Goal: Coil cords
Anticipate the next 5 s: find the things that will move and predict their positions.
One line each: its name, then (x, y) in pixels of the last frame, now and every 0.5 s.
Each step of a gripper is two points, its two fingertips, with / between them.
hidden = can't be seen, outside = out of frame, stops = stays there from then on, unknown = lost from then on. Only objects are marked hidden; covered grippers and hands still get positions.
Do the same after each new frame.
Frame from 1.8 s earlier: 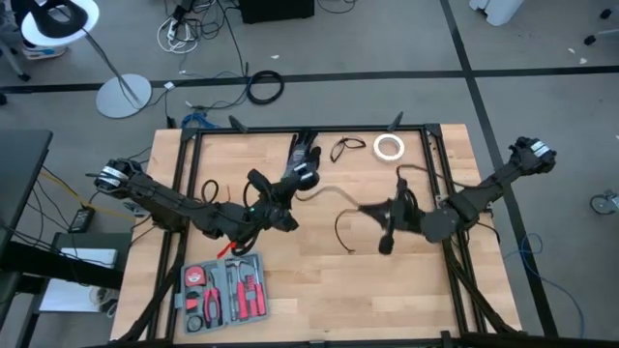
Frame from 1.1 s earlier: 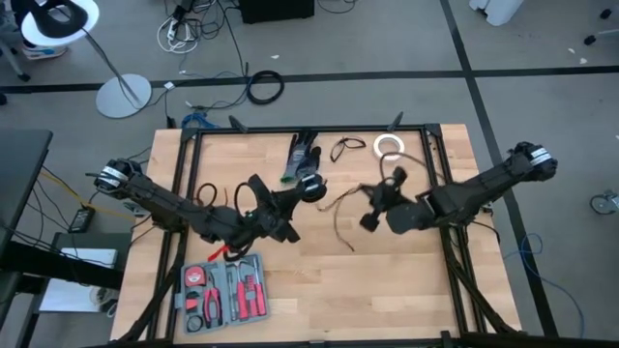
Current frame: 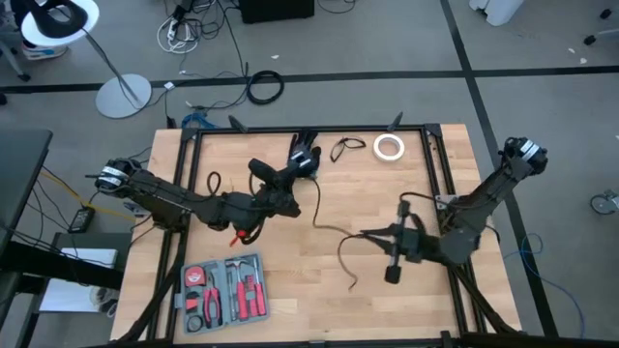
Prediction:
black corded computer mouse: (306, 165) (313, 183) (306, 189) (299, 166) (309, 166) (315, 185) (310, 184) (300, 166) (300, 166) (307, 165) (318, 178)
robot's left gripper: (300, 166)/(300, 166) (306, 182)/(306, 182) (300, 187)/(300, 187) (294, 164)/(294, 164) (301, 156)/(301, 156) (313, 189)/(313, 189) (293, 173)/(293, 173) (295, 164)/(295, 164) (296, 167)/(296, 167) (303, 165)/(303, 165) (311, 177)/(311, 177)
robot's right gripper: (359, 233)/(359, 233) (348, 202)/(348, 202) (386, 169)/(386, 168) (387, 214)/(387, 214) (360, 229)/(360, 229) (355, 194)/(355, 194) (383, 184)/(383, 184) (381, 222)/(381, 219) (388, 235)/(390, 225) (402, 246)/(406, 238) (386, 226)/(389, 218)

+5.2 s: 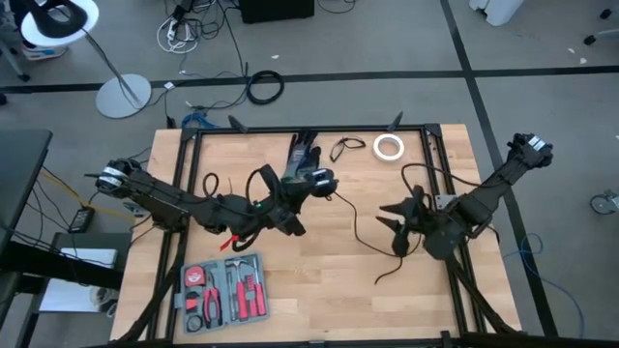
robot's right gripper: (376, 216)/(380, 208) (355, 199)/(358, 190) (349, 210)/(350, 201) (349, 210)/(351, 202) (343, 215)/(345, 207) (344, 212)/(345, 207) (344, 211)/(345, 206) stops

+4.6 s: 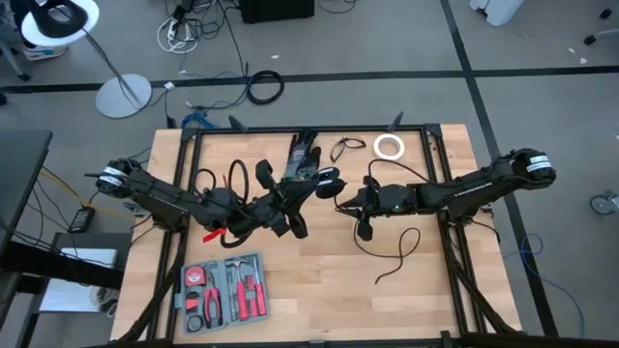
black corded computer mouse: (330, 187) (330, 185) (330, 183) (328, 174) (326, 160) (329, 160) (331, 187) (329, 204) (323, 205) (327, 212) (331, 218)
robot's left gripper: (320, 183)/(320, 183) (320, 183)/(320, 183) (320, 182)/(320, 182) (320, 168)/(320, 168) (320, 156)/(320, 156) (319, 156)/(319, 156) (319, 184)/(319, 184) (319, 199)/(319, 199) (313, 199)/(313, 199) (317, 206)/(317, 206) (323, 219)/(323, 219)
robot's right gripper: (340, 210)/(340, 206) (340, 209)/(341, 204) (338, 209)/(338, 209) (333, 235)/(333, 235) (325, 260)/(325, 260) (324, 250)/(324, 250) (321, 221)/(321, 221) (332, 194)/(332, 194) (371, 165)/(371, 165) (389, 157)/(389, 157) (380, 159)/(380, 159)

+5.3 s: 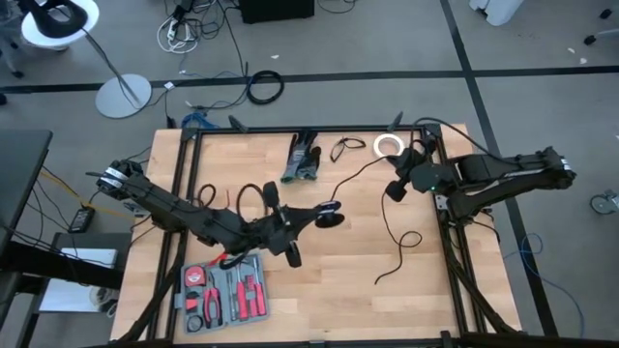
black corded computer mouse: (330, 217) (315, 191) (307, 168) (306, 158) (314, 162) (330, 177) (340, 192) (339, 190) (337, 181) (328, 156) (314, 144)
robot's left gripper: (321, 212)/(321, 212) (311, 188)/(311, 188) (303, 166)/(303, 166) (299, 153)/(299, 153) (310, 153)/(310, 153) (329, 173)/(329, 173) (335, 186)/(335, 186) (335, 191)/(335, 191) (331, 178)/(331, 178) (323, 149)/(323, 149) (309, 144)/(309, 144)
robot's right gripper: (388, 158)/(389, 158) (395, 160)/(395, 160) (387, 174)/(387, 174) (369, 196)/(369, 196) (340, 216)/(340, 216) (335, 211)/(335, 211) (336, 205)/(336, 205) (343, 193)/(343, 193) (334, 201)/(334, 201) (325, 219)/(325, 219) (333, 225)/(334, 225)

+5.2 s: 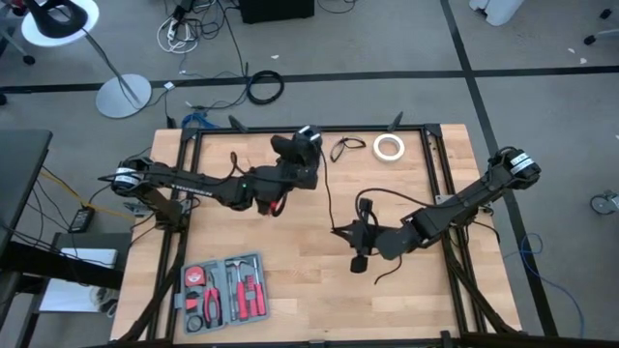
black corded computer mouse: (309, 141) (322, 143) (337, 146) (349, 156) (348, 170) (343, 185) (336, 190) (326, 183) (326, 173) (329, 163) (337, 153)
robot's left gripper: (309, 138)/(309, 138) (319, 139)/(319, 139) (328, 141)/(328, 141) (339, 148)/(339, 148) (341, 164)/(341, 164) (337, 182)/(337, 182) (331, 185)/(331, 185) (319, 177)/(319, 177) (322, 176)/(322, 176) (322, 165)/(322, 165) (329, 147)/(329, 147)
robot's right gripper: (332, 231)/(332, 231) (323, 243)/(323, 243) (309, 240)/(309, 240) (310, 234)/(310, 234) (338, 202)/(338, 202) (376, 174)/(376, 174) (394, 155)/(394, 155) (394, 154)/(394, 154) (371, 167)/(371, 167) (350, 186)/(350, 186) (335, 196)/(335, 196)

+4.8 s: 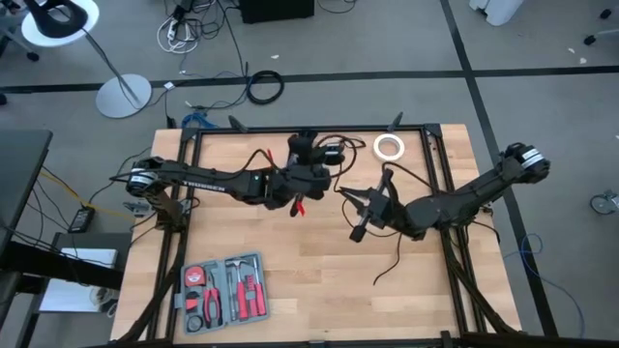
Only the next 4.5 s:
black corded computer mouse: (331, 157) (345, 157) (356, 166) (361, 172) (364, 181) (363, 178) (362, 186) (343, 188) (332, 187) (331, 182)
robot's left gripper: (325, 150)/(325, 150) (337, 150)/(337, 150) (345, 160)/(345, 160) (348, 166)/(348, 166) (351, 173)/(351, 173) (349, 170)/(349, 170) (349, 180)/(349, 180) (331, 180)/(331, 180) (320, 179)/(320, 179) (320, 172)/(320, 172)
robot's right gripper: (339, 191)/(339, 190) (332, 208)/(332, 208) (347, 214)/(347, 214) (341, 200)/(341, 200) (335, 200)/(335, 200) (343, 195)/(343, 195) (349, 184)/(349, 184) (374, 179)/(374, 179) (375, 169)/(375, 168) (357, 171)/(358, 171)

